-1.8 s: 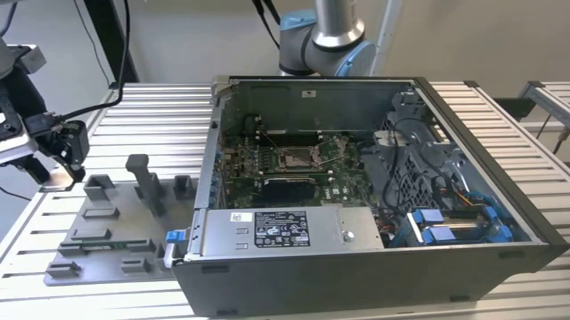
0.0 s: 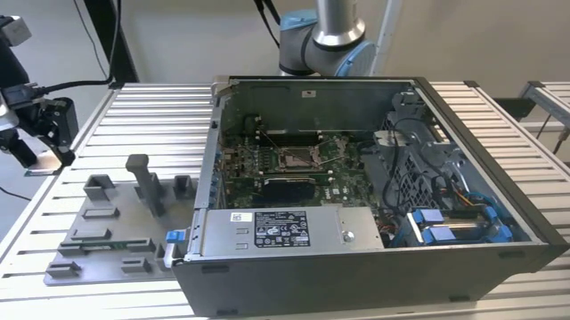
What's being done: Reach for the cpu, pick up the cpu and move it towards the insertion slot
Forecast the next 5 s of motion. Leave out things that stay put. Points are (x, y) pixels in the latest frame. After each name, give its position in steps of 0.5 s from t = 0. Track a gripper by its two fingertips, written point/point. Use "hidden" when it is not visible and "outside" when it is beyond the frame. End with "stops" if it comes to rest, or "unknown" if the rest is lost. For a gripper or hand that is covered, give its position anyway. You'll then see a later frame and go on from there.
square metallic CPU chip: (45, 164) (41, 158) (37, 152) (33, 147) (30, 143) (28, 140) (25, 137) (23, 134) (23, 133) (27, 133) (33, 133)
gripper: (49, 159)/(49, 159) (46, 154)/(46, 154) (43, 149)/(43, 149) (39, 143)/(39, 143) (36, 139)/(36, 139) (33, 134)/(33, 134) (30, 130)/(30, 130) (30, 130)/(30, 130) (31, 130)/(31, 130) (34, 130)/(34, 130) (41, 130)/(41, 130)

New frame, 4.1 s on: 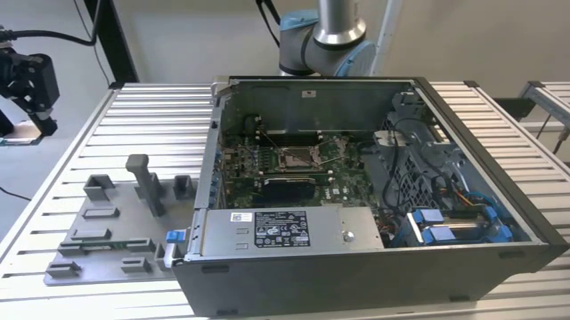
square metallic CPU chip: (23, 133) (28, 133) (34, 133) (42, 132) (51, 132) (61, 132) (70, 132) (81, 131) (92, 131) (104, 130) (116, 130)
gripper: (31, 130)/(31, 130) (35, 130)/(35, 130) (43, 130)/(43, 130) (51, 130)/(51, 130) (60, 131)/(60, 131) (70, 131)/(70, 131) (80, 131)/(80, 131) (90, 131)/(90, 131) (100, 131)/(100, 131) (112, 131)/(112, 131) (124, 131)/(124, 131)

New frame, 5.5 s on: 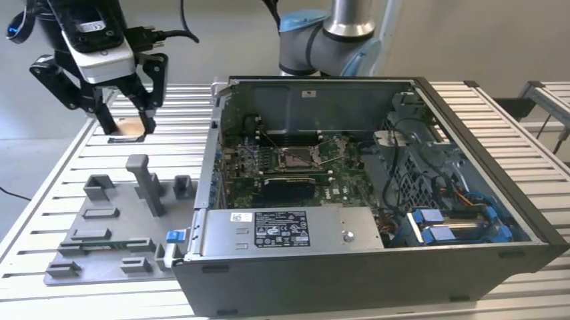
square metallic CPU chip: (128, 130) (141, 129) (153, 129) (166, 128) (178, 128) (191, 128) (203, 127) (216, 127) (229, 127) (242, 127) (256, 126)
gripper: (137, 131)/(137, 131) (150, 131)/(150, 131) (162, 131)/(162, 131) (175, 131)/(175, 131) (186, 131)/(186, 131) (196, 132)/(196, 132) (209, 132)/(209, 132) (222, 132)/(222, 132) (236, 132)/(236, 132) (248, 132)/(248, 132) (261, 132)/(261, 132)

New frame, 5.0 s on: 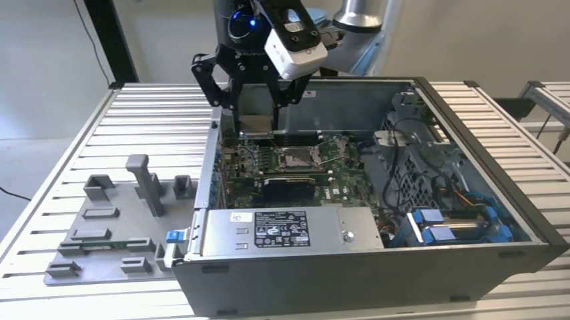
square metallic CPU chip: (256, 126) (271, 126) (287, 125) (302, 125) (312, 124) (314, 123) (316, 121) (317, 119) (315, 115) (314, 113) (312, 109)
gripper: (261, 132)/(261, 132) (276, 132)/(276, 132) (291, 132)/(291, 132) (305, 132)/(305, 132) (316, 132)/(316, 132) (319, 132)/(319, 132) (319, 131)/(319, 131) (318, 127)/(318, 127) (317, 122)/(317, 122) (315, 118)/(315, 118) (313, 116)/(313, 116)

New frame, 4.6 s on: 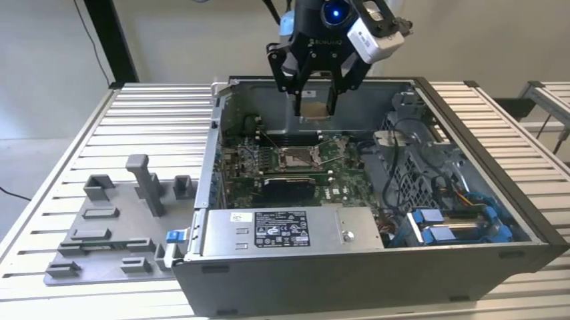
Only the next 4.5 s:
square metallic CPU chip: (313, 112) (311, 109) (309, 105) (308, 102) (307, 99) (305, 95) (304, 91) (303, 89) stops
gripper: (315, 118)/(315, 118) (313, 116)/(313, 116) (311, 111)/(311, 111) (309, 107)/(309, 107) (308, 104)/(308, 104) (306, 100)/(306, 100) (305, 96)/(305, 96) (304, 93)/(304, 93) stops

